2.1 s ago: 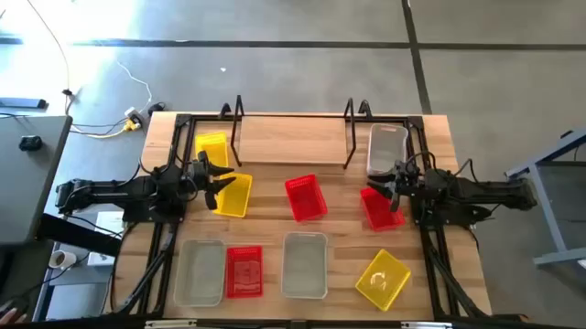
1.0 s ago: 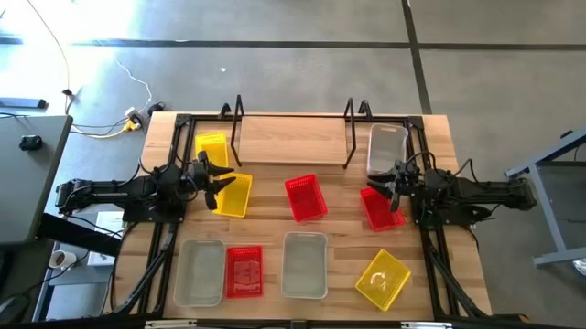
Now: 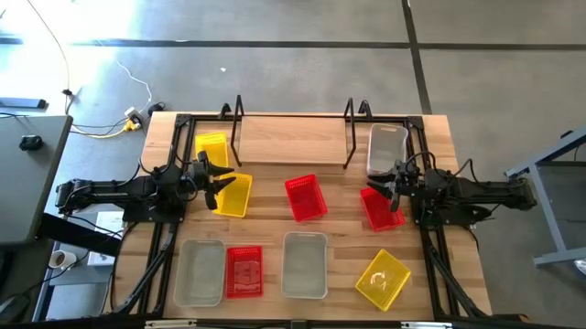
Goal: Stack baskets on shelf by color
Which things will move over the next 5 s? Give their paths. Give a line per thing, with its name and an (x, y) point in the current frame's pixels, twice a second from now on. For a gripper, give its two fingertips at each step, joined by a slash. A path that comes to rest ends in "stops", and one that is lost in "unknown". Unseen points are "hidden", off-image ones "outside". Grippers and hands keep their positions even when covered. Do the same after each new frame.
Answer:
yellow basket: (233, 195) (233, 195) (233, 195) (233, 195) (233, 195) (233, 195) (233, 195) (233, 195) (233, 195) (230, 195) (248, 193)
robot's left gripper: (235, 172)/(237, 179) (235, 172)/(237, 179) (236, 175)/(237, 179) (235, 173)/(237, 177) (230, 161)/(229, 166) (234, 171)/(235, 178) (237, 197)/(237, 205) (234, 209)/(235, 217) (233, 210)/(235, 218) (231, 212)/(232, 217) (251, 217)/(251, 217)

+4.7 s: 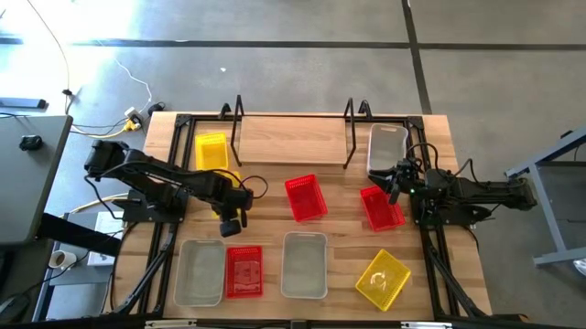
yellow basket: (229, 195) (260, 192) (262, 133) (259, 135) stops
robot's left gripper: (234, 216)/(234, 217) (261, 209)/(261, 209) (264, 154)/(264, 154) (258, 147)/(258, 147) (258, 156)/(258, 156) (257, 154)/(257, 155) (258, 151)/(258, 157) (266, 141)/(266, 150) (265, 139)/(266, 149) (261, 141)/(261, 151) (261, 142)/(261, 152)
robot's right gripper: (367, 176)/(369, 173) (368, 176)/(369, 172) (368, 176)/(369, 172) (368, 173)/(370, 170) (368, 173)/(370, 170) (368, 173)/(370, 170) (372, 169)/(373, 165) (374, 165)/(377, 160) (381, 167)/(385, 162) (377, 174)/(382, 166) (379, 179)/(384, 171)

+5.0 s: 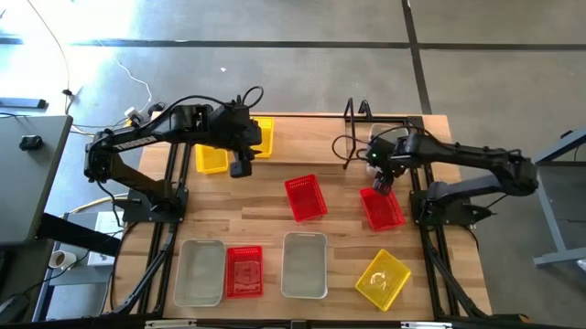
grey basket: (387, 151) (388, 151) (392, 149) (400, 148) (401, 130) (386, 90) (366, 84) (347, 104) (328, 124) (327, 128) (327, 131)
robot's right gripper: (379, 179)/(384, 171) (381, 180)/(385, 172) (385, 175)/(386, 175) (390, 177)/(390, 177) (383, 157)/(383, 157) (372, 119)/(372, 119) (339, 111)/(339, 111) (329, 146)/(329, 146) (326, 153)/(326, 153) stops

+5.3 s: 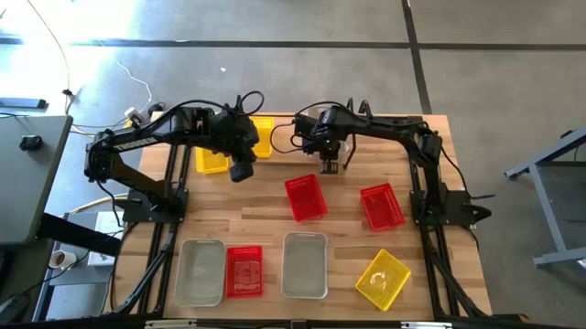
red basket: (306, 197) (306, 197) (306, 197) (306, 197) (306, 197) (306, 197) (306, 197) (304, 198) (303, 200) (299, 186) (295, 164)
robot's left gripper: (254, 147)/(256, 157) (254, 147)/(256, 157) (261, 157)/(263, 166) (282, 172)/(283, 182) (302, 191)/(303, 200) (308, 209)/(308, 218) (309, 214)/(310, 223) (307, 217)/(308, 222) (301, 220)/(301, 221) (293, 210)/(293, 210) (285, 173)/(285, 173)
robot's right gripper: (327, 157)/(328, 154) (325, 153)/(326, 149) (326, 135)/(328, 131) (346, 112)/(350, 108) (361, 102)/(365, 99) stops

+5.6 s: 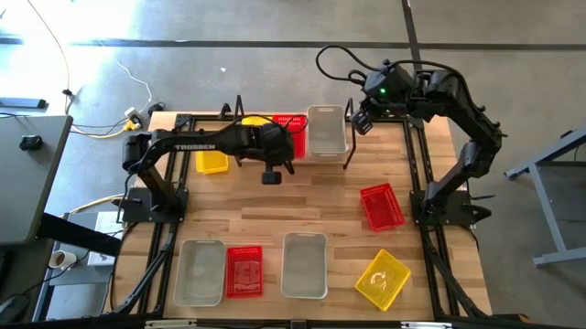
robot's left gripper: (283, 156)/(283, 156) (284, 154)/(284, 154) (284, 153)/(284, 153) (286, 153)/(286, 153) (287, 155)/(287, 155) (287, 152)/(287, 156) (279, 145)/(279, 151) (263, 150)/(264, 156) (250, 174)/(251, 180) (244, 206)/(244, 213) (239, 218)/(239, 225)
robot's right gripper: (361, 104)/(365, 100) (361, 104)/(365, 100) (361, 104)/(365, 100) (361, 103)/(364, 100) (361, 103)/(364, 100) (359, 106)/(363, 103) (351, 125)/(354, 122) (327, 172)/(329, 168) (313, 221)/(314, 216) (308, 270)/(309, 259) (311, 303)/(310, 289)

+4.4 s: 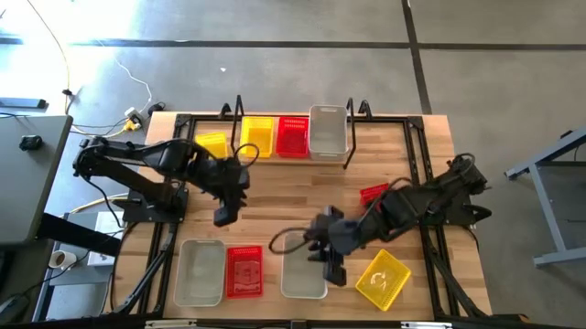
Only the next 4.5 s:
grey basket: (304, 265) (304, 265) (304, 265) (304, 265) (304, 264) (305, 255) (305, 218) (315, 159) (330, 112) (336, 100)
robot's left gripper: (246, 200)/(246, 206) (240, 217)/(240, 224) (239, 220)/(238, 227) (238, 220)/(238, 227) (236, 217)/(236, 224) (236, 217)/(236, 224) (237, 215)/(237, 222) (241, 201)/(242, 208) (244, 174)/(245, 181) (250, 159)/(252, 166)
robot's right gripper: (309, 260)/(309, 252) (311, 299)/(310, 286) (310, 306)/(310, 294) (310, 305)/(310, 293) (312, 299)/(312, 298) (310, 291)/(310, 291) (312, 252)/(312, 252) (319, 192)/(319, 192) (332, 145)/(332, 145) (338, 135)/(338, 135)

